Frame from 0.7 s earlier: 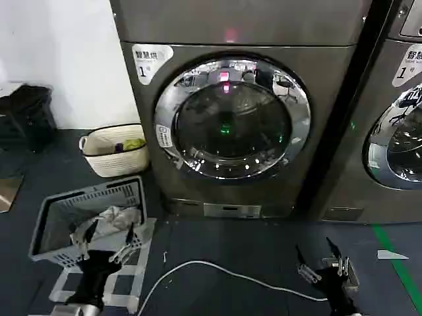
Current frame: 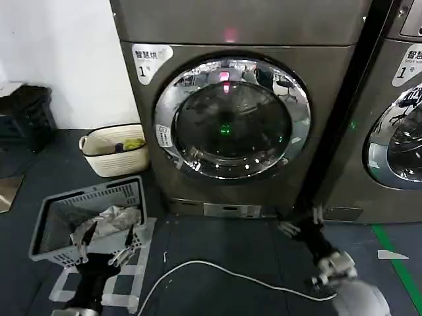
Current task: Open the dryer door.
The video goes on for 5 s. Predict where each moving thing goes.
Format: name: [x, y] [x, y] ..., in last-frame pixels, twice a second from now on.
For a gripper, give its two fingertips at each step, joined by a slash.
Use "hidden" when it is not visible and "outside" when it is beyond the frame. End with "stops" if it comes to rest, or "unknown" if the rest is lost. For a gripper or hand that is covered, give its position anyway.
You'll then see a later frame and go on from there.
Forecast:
round chrome and glass dryer door: [232, 120] [232, 120] [232, 120] [232, 120] [234, 119] [233, 121] [229, 128] [234, 144] [246, 163] [266, 178] [307, 188]
left gripper: [96, 221]/[133, 224] [95, 221]/[131, 224] [94, 221]/[130, 224] [92, 221]/[128, 224] [88, 222]/[124, 224] [83, 223]/[120, 224] [76, 218]/[113, 218] [73, 191]/[108, 196] [118, 165]/[146, 175] [181, 160]/[204, 178] [240, 165]/[260, 190]
right gripper: [276, 209]/[309, 197] [236, 179]/[267, 163] [199, 152]/[227, 133] [181, 148]/[207, 129] [168, 146]/[193, 126] [157, 153]/[179, 131] [156, 177]/[172, 148] [188, 217]/[191, 178] [261, 237]/[270, 197] outside outside

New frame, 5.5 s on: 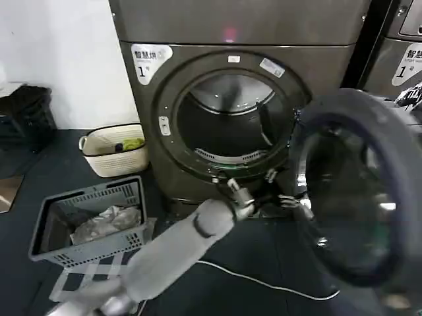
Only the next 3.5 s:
round chrome and glass dryer door: [359, 194] [381, 165] [383, 157] [384, 162] stops
left gripper: [289, 165]/[310, 196] [323, 165]/[344, 196] [328, 172]/[348, 204] [290, 188]/[298, 221] [214, 198]/[206, 225] [133, 203]/[115, 227] [95, 208]/[75, 229] [90, 212]/[72, 232]

